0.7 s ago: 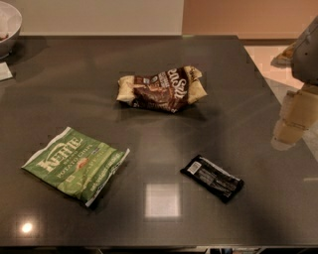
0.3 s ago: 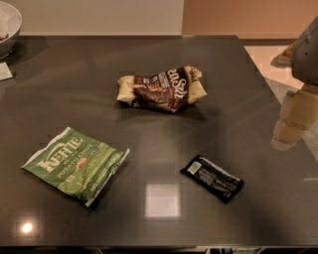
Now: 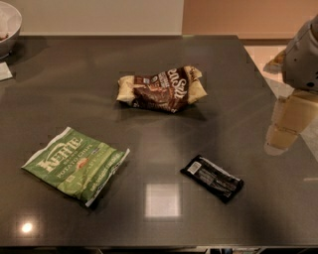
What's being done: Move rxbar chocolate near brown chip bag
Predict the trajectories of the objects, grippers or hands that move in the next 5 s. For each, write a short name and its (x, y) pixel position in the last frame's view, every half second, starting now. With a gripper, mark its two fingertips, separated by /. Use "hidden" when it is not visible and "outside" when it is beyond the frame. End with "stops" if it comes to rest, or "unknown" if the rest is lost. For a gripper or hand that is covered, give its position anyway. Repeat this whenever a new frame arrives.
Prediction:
black RXBAR chocolate bar: (212, 179) (212, 179) (212, 179) (212, 179) (212, 179) (212, 179) (212, 175) (216, 166) (226, 147) (227, 129) (223, 119)
robot gripper: (274, 151)/(266, 69) (254, 170)/(250, 89) (236, 188)/(236, 108) (222, 203)/(227, 125) (218, 214)/(224, 137) (215, 206)/(220, 155) (217, 195)/(221, 162) (223, 181)/(225, 158) (232, 160)/(234, 140) (232, 141)/(234, 122) (227, 129)/(230, 112)

